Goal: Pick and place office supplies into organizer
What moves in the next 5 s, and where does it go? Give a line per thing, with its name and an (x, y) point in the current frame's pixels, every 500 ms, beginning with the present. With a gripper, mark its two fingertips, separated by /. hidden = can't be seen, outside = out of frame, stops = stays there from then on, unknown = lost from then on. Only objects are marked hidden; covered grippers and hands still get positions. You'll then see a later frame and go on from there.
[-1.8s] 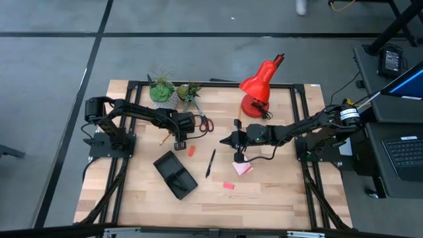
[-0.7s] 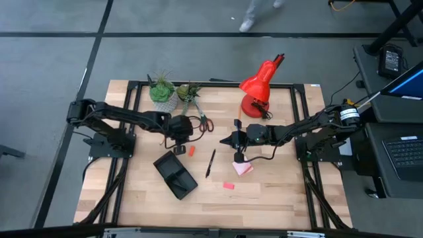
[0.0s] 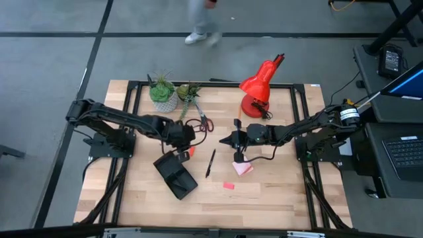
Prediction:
robot's left gripper: (190, 145)/(190, 147) (192, 155)/(192, 157) (192, 165)/(193, 167) (189, 173)/(190, 176) (190, 174)/(191, 176) (188, 178)/(189, 180) (188, 177)/(189, 180) (187, 175)/(188, 180) (190, 164)/(190, 167) (191, 155)/(191, 155) (191, 148)/(191, 148)

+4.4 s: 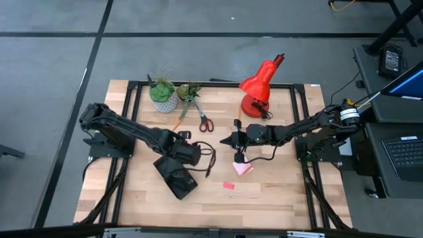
robot's left gripper: (191, 156)/(190, 157) (191, 150)/(191, 150) (194, 144)/(194, 144) (198, 142)/(198, 142) stops
robot's right gripper: (220, 142)/(220, 142) (222, 142)/(222, 142) (224, 141)/(224, 139) (235, 146)/(235, 141) (233, 151)/(234, 145) (231, 152)/(232, 146) (230, 151)/(232, 145) stops

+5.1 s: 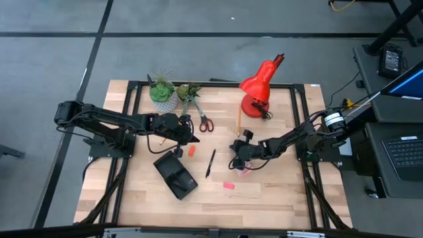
small gray clip: (231, 147) (223, 151) (214, 156) (203, 163) (192, 173) (188, 179) (189, 181) hidden hidden hidden hidden
robot's left gripper: (200, 141)/(199, 142) (201, 141)/(201, 141) (201, 141)/(201, 141) (198, 144)/(198, 144) (186, 143)/(186, 144) (185, 144)/(185, 144) (185, 144)/(185, 144) (185, 144)/(185, 144) (185, 142)/(185, 142) (186, 135)/(186, 135) (183, 130)/(183, 130)
robot's right gripper: (231, 147)/(231, 147) (225, 147)/(225, 147) (215, 157)/(215, 157) (206, 162)/(206, 162) (194, 172)/(194, 172) (188, 180)/(188, 180) (190, 182)/(190, 182) (191, 183)/(190, 180) (194, 169)/(194, 169) (206, 145)/(206, 144) (217, 130)/(217, 130)

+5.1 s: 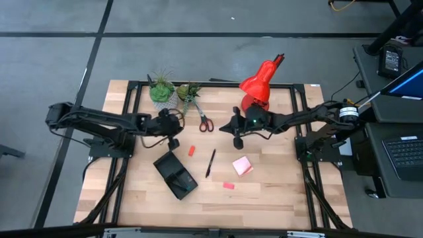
robot's left gripper: (183, 129)/(183, 129) (180, 128)/(181, 128) (177, 125)/(179, 128) (178, 123)/(181, 127) (173, 125)/(177, 129) (175, 125)/(179, 129) (175, 125)/(178, 129) (174, 127)/(177, 131) (177, 130)/(177, 131) stops
robot's right gripper: (219, 130)/(219, 130) (229, 133)/(229, 133) stops

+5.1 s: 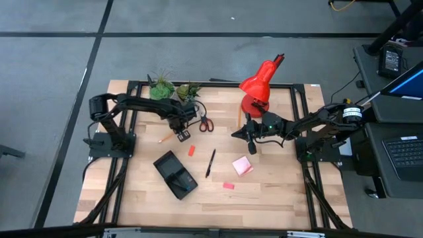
orange pencil: (174, 134) (178, 134) (178, 134) (178, 145) (172, 165) (173, 172) (173, 180) (176, 188) stops
robot's left gripper: (180, 130)/(180, 131) (184, 129)/(184, 130) (189, 130)/(189, 131) (186, 145)/(186, 146) (184, 167)/(183, 168) (184, 180)/(184, 181) (184, 189)/(184, 190) (186, 192)/(185, 193) stops

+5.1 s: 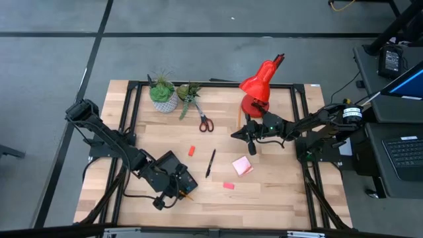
robot's left gripper: (186, 195)/(186, 196) (185, 192)/(185, 193) (186, 189)/(184, 193) (186, 184)/(185, 188) (195, 160)/(195, 164) (199, 145)/(199, 147) (200, 135)/(200, 135) (199, 133)/(199, 133) (197, 134)/(197, 134) stops
robot's right gripper: (231, 136)/(231, 136) (231, 136)/(231, 136) (231, 137)/(231, 137) (231, 137)/(231, 137) (230, 137)/(230, 137) (231, 141)/(231, 140) (231, 143)/(231, 142) (227, 148)/(227, 148) (239, 158)/(239, 158) (247, 169)/(247, 169) (249, 172)/(247, 166)

